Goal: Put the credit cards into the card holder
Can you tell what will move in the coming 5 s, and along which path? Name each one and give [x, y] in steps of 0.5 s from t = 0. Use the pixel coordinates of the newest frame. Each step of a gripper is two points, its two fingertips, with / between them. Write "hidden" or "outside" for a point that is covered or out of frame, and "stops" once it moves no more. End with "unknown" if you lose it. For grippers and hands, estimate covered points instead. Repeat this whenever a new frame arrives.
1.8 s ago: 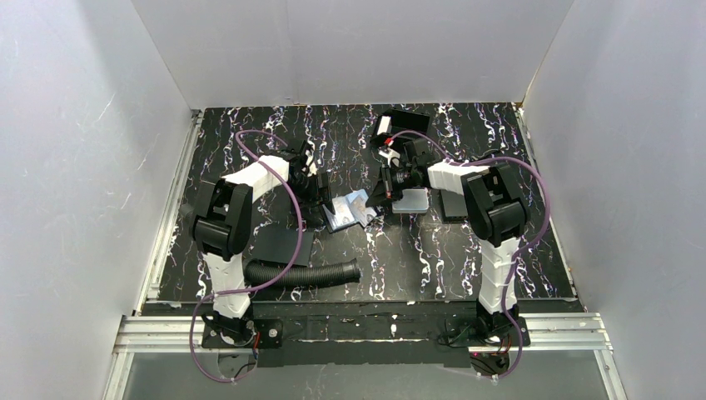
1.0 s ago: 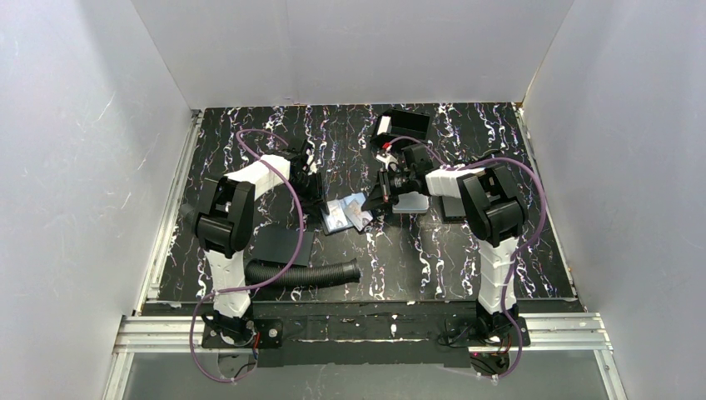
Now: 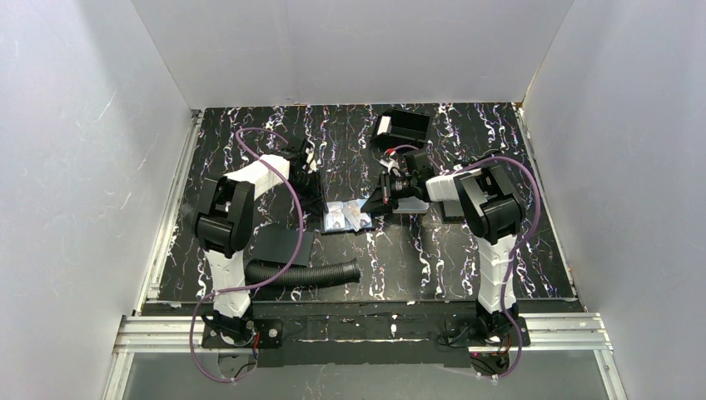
robot's right gripper: [362, 210]/[362, 210] [362, 209]/[362, 209] [364, 214]/[364, 214] [361, 213]/[361, 213] [359, 209]/[359, 209] [355, 209]/[355, 209] [353, 209]/[353, 209] [349, 210]/[349, 210] [348, 212]/[348, 212] stops

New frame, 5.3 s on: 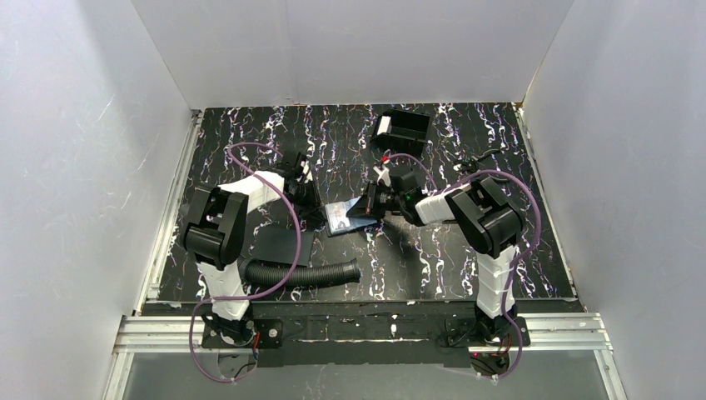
robot's left gripper: [326, 220]/[327, 219] [317, 223]/[322, 221] [315, 211]/[330, 210] [320, 206]/[337, 205] stops
robot's right gripper: [347, 214]/[348, 214] [355, 182]/[364, 182] [379, 112]/[401, 118] [378, 119]/[397, 127] [376, 116]/[393, 125] [378, 118]/[391, 127] [381, 117]/[388, 123] [383, 117]/[387, 120] [387, 119]/[388, 120] [393, 118]/[393, 118] [399, 107]/[399, 107]

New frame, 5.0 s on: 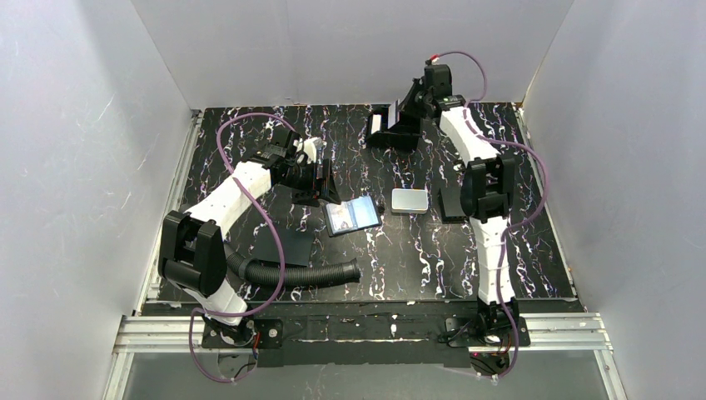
white credit card with black stripe: [393, 114] [374, 132] [356, 150] [346, 163] [342, 182] [338, 205] [340, 213] [344, 214] stops
robot's left gripper: [322, 204]/[340, 202] [331, 179]/[340, 166] [335, 172]/[338, 157] [344, 168]/[345, 165] [341, 191]/[341, 191] [341, 211]/[341, 211] [342, 216]/[342, 216] [346, 217]/[346, 217] stops
robot's right gripper: [399, 107]/[399, 107] [386, 118]/[386, 118] [361, 151]/[361, 151] [355, 154]/[355, 154] [362, 174]/[371, 176] [372, 211]/[374, 211] stops

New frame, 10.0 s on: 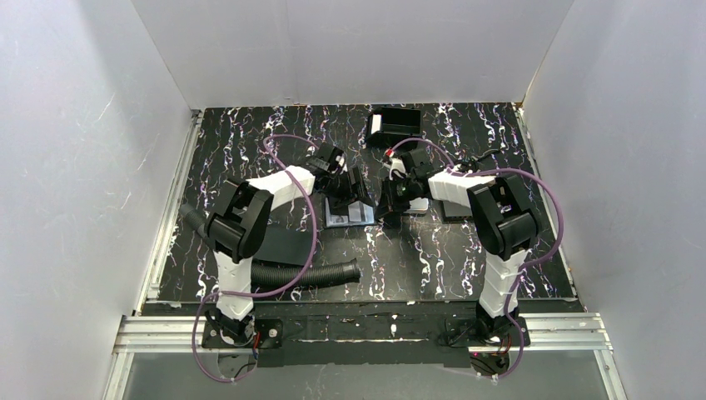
robot's left gripper: [355, 213]/[372, 206] [343, 218]/[365, 213] [335, 213]/[356, 209] [336, 215]/[349, 213] [341, 219]/[353, 216] [340, 220]/[358, 215] [354, 218]/[368, 213] [339, 219]/[355, 214] stops
robot's right gripper: [375, 216]/[376, 216] [374, 216]/[375, 216] [370, 214]/[374, 214] [369, 213]/[371, 213] [370, 213]/[371, 213] [369, 214]/[371, 215] [368, 215]/[369, 215] [368, 216]/[371, 216] [364, 209]/[367, 209] [356, 211]/[356, 211] [360, 212]/[360, 212]

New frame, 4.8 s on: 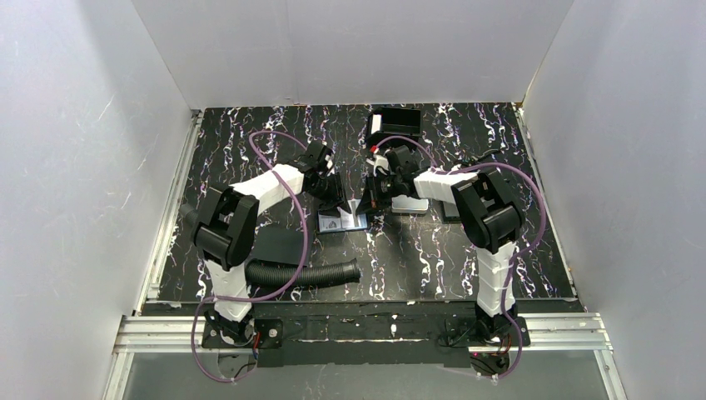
robot's left gripper: [342, 215]/[350, 212] [339, 210]/[352, 207] [342, 196]/[359, 194] [352, 199]/[367, 194] [339, 220]/[356, 211] [348, 230]/[363, 218] [350, 221]/[361, 213] [351, 222]/[364, 214] [345, 223]/[364, 214] [346, 223]/[359, 218] [351, 222]/[355, 221]
robot's right gripper: [358, 212]/[358, 212] [360, 212]/[360, 212] [360, 212]/[360, 212] [361, 212]/[362, 212] [364, 212]/[367, 213] [364, 212]/[367, 213] [364, 212]/[367, 212] [365, 212]/[369, 212] stops

